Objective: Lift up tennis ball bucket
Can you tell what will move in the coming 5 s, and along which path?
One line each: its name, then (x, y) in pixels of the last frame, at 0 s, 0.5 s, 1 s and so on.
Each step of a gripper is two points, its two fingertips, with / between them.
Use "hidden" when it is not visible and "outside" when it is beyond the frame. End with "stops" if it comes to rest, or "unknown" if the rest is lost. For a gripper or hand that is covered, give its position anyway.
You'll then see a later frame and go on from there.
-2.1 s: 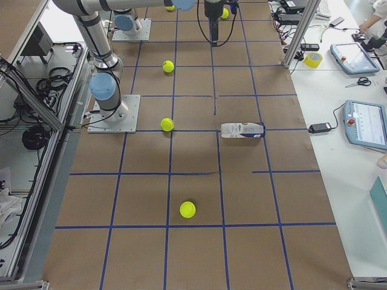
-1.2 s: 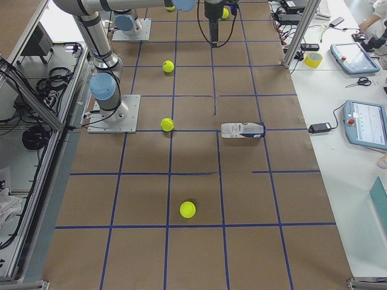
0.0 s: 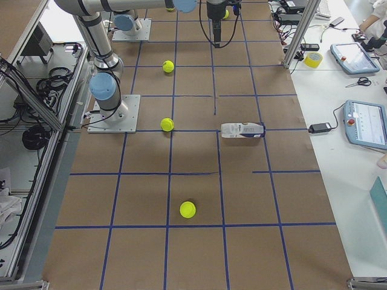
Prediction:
white tennis ball can: (242, 130) (242, 130) (242, 130) (242, 130) (242, 130) (242, 130) (242, 130) (243, 129) (245, 121) (244, 97) (243, 74)
robot's right gripper: (216, 36)/(217, 47) (221, 42)/(222, 54) (229, 57)/(228, 69) (237, 81)/(237, 94) (241, 108)/(244, 121) (240, 121)/(244, 135) (240, 125)/(244, 138) (240, 127)/(244, 139) (243, 120)/(247, 131) (243, 96)/(247, 106) (240, 71)/(245, 80)

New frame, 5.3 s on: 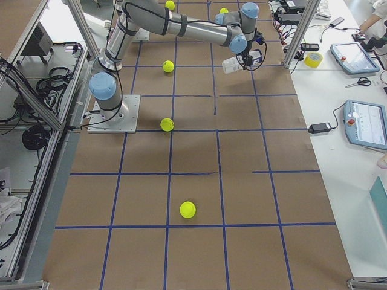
white tennis ball can: (242, 62) (239, 55) (236, 50) (233, 49) (230, 49) stops
robot's left gripper: outside outside outside outside outside outside outside outside (223, 14)/(227, 14) (227, 27)/(230, 26) (226, 35)/(230, 33)
robot's right gripper: (238, 62)/(244, 71) (233, 54)/(241, 60) (229, 50)/(240, 52) (227, 50)/(238, 49) (224, 52)/(235, 49) (223, 51)/(236, 47) (225, 43)/(239, 39) (232, 37)/(248, 34) (228, 29)/(245, 31) (215, 23)/(226, 31) (214, 20)/(218, 29)

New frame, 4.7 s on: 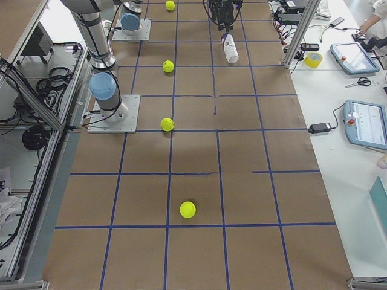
white tennis ball can: (230, 49) (230, 49) (230, 49) (232, 45) (235, 41) (235, 37) (235, 34) (235, 32) (234, 33) stops
robot's left gripper: (227, 31)/(230, 29) (226, 37)/(230, 34) (226, 39)/(229, 36) (228, 38)/(229, 38) (235, 30)/(236, 30) (241, 18)/(241, 18) (238, 22)/(238, 22) (235, 27)/(235, 27) (233, 29)/(233, 29) (234, 22)/(233, 29) (233, 6)/(232, 14)
robot's right gripper: (214, 21)/(222, 30) (213, 19)/(217, 29) (212, 19)/(214, 29) (212, 18)/(214, 28) (211, 17)/(214, 28) (211, 18)/(213, 28) (211, 19)/(213, 29) (211, 19)/(213, 29) (211, 19)/(213, 29) (214, 22)/(216, 33) (216, 25)/(217, 36)

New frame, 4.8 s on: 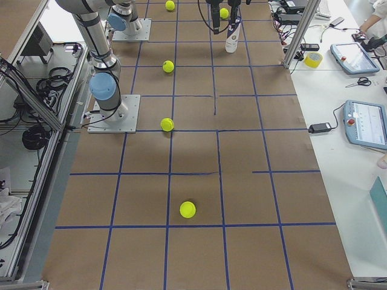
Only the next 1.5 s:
robot's left gripper: (234, 13)/(233, 21) outside outside outside

